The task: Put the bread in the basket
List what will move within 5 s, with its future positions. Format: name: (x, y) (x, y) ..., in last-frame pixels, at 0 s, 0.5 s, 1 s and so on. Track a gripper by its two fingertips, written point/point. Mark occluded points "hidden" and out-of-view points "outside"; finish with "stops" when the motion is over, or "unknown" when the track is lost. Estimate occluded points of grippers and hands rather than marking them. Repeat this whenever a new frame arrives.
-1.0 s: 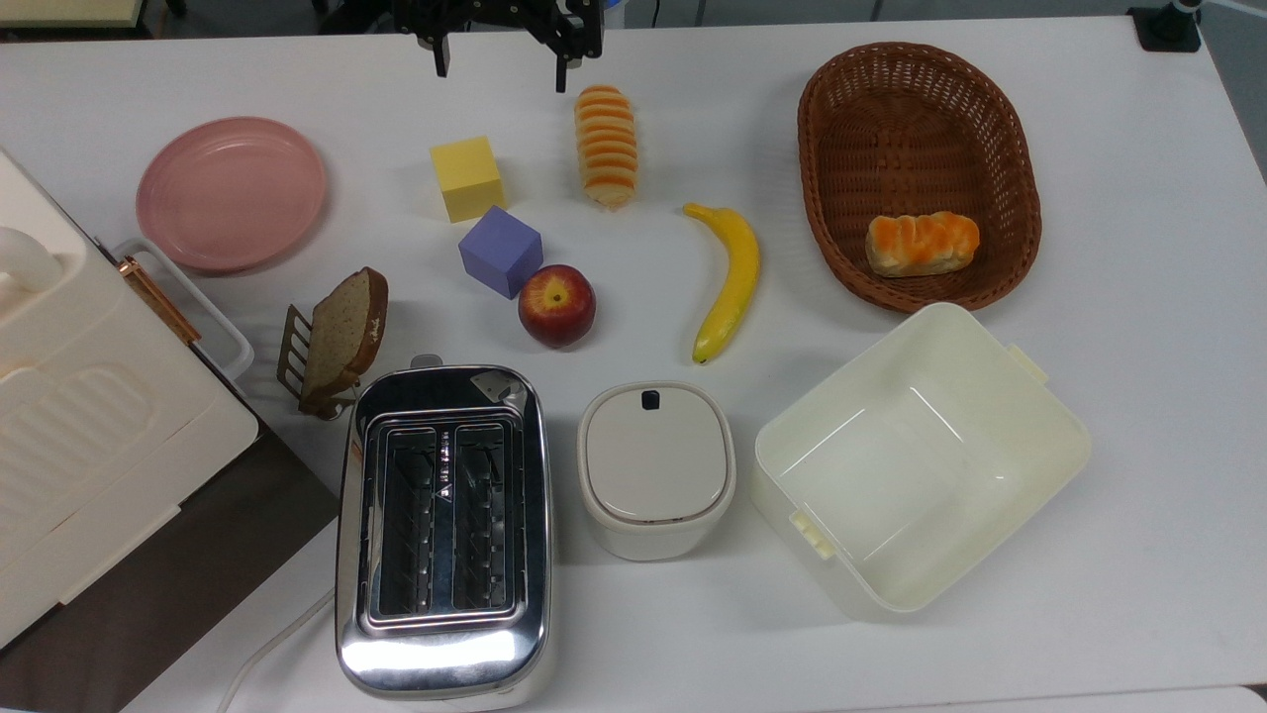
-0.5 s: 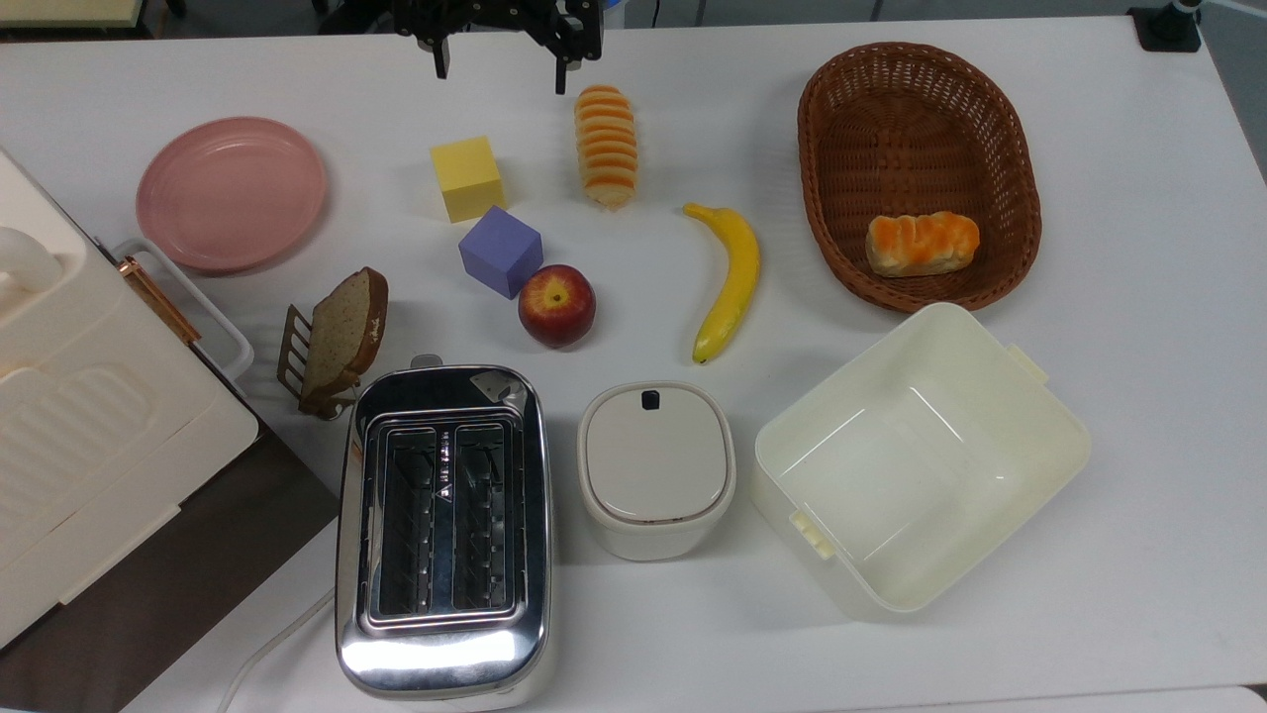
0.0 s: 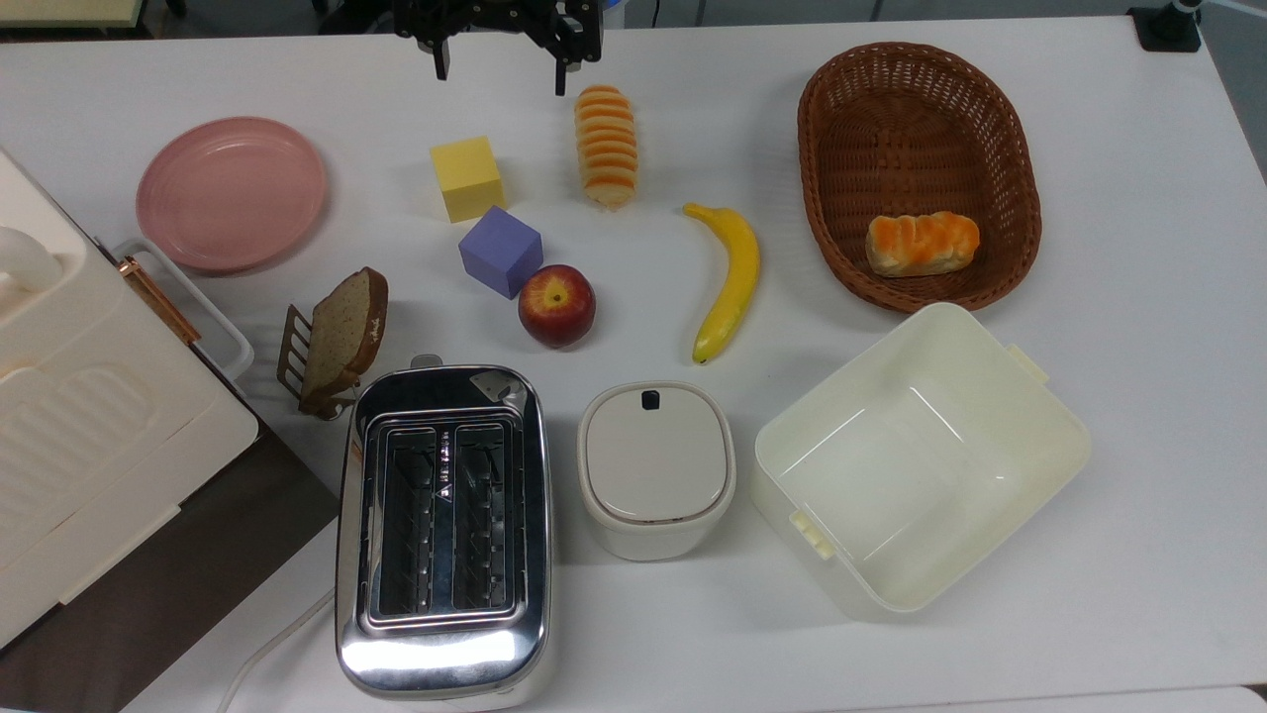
long striped bread roll: (608, 147) (608, 147) (608, 147) (608, 147) (608, 147) (608, 147) (608, 147) (604, 157) (686, 115) (806, 83) (866, 94)
black two-finger gripper: (441, 79)/(560, 93) (457, 79)/(575, 92) (483, 65)/(598, 75) outside (513, 57)/(606, 51) (534, 94)/(620, 86) (557, 142)/(635, 132) (581, 141)/(616, 136) (663, 100)/(690, 94) (781, 56)/(815, 43) (842, 35)/(902, 11)

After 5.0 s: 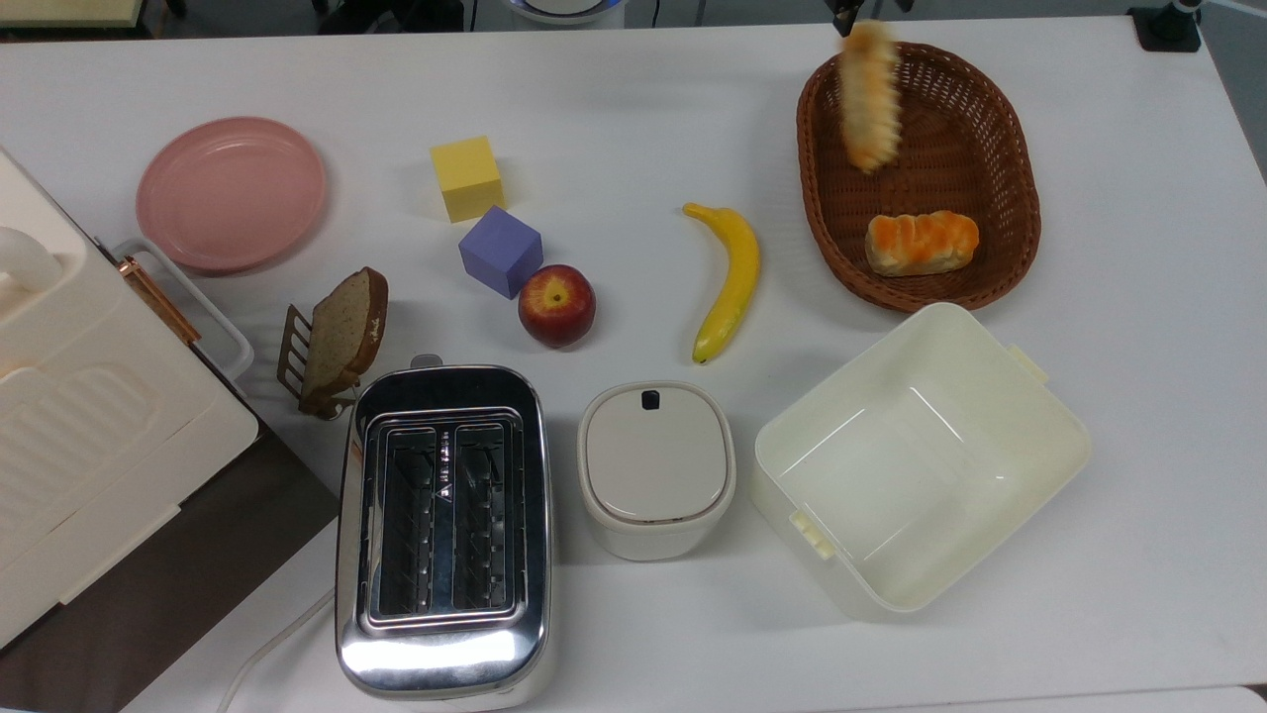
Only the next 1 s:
long striped bread roll: (869, 95) (926, 129) (910, 136)
black two-finger gripper: (845, 34)/(907, 10) (792, 58)/(884, 35) (512, 52)/(628, 52)

